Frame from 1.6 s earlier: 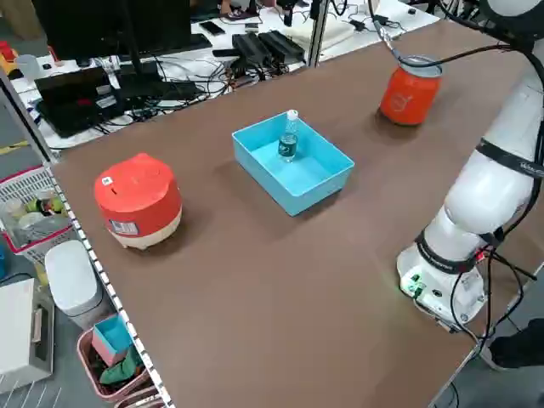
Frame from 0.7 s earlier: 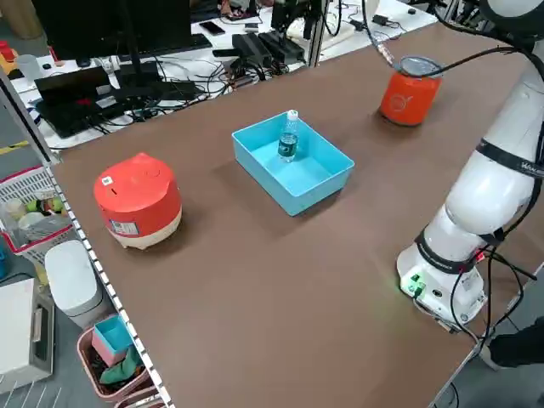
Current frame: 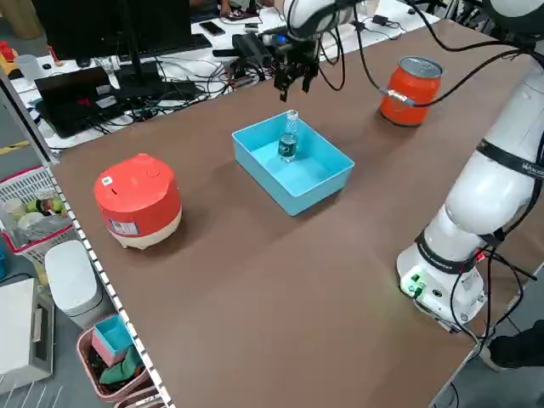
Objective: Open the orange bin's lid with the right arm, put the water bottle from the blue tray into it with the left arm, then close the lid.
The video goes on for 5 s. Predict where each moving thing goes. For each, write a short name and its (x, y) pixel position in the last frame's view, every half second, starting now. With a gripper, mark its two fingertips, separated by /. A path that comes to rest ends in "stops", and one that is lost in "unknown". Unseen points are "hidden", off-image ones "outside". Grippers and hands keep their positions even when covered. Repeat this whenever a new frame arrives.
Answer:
clear water bottle: (289, 137) (289, 133) (290, 129) (291, 117) (300, 93) (334, 69) (366, 49) (393, 48) (421, 48) hidden hidden
orange bin's round grey lid: (421, 66) (421, 66) (421, 66) (421, 66) (422, 65) (427, 60) (431, 55) stops
left gripper: (283, 101)/(305, 92) (285, 106)/(303, 98) (286, 110)/(300, 105) (288, 103)/(299, 98) (297, 76)/(308, 72) (331, 51)/(341, 46) (364, 31)/(372, 25) (393, 32)/(398, 25) (421, 32)/(424, 25) (417, 33)/(427, 21) (413, 33)/(429, 16)
right gripper: outside outside outside (413, 62)/(417, 63) (412, 61)/(416, 63) (421, 42)/(424, 44) (428, 27)/(431, 29) outside outside outside outside

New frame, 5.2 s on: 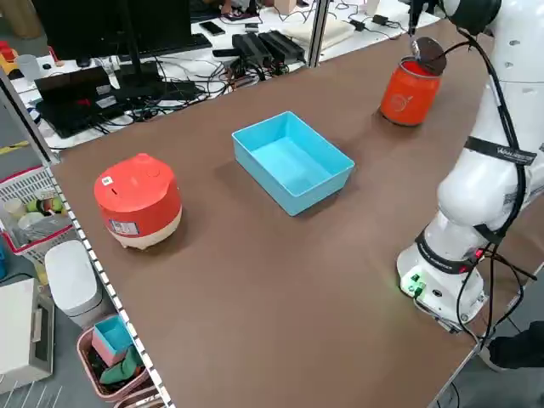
orange bin's round grey lid: (431, 55) (431, 55) (431, 55) (429, 58) (425, 62) (421, 66) stops
left gripper: (411, 33)/(430, 14) (362, 32)/(381, 17) (312, 32)/(331, 20) (290, 29)/(311, 20) (286, 26)/(310, 17) (282, 23)/(309, 14) stops

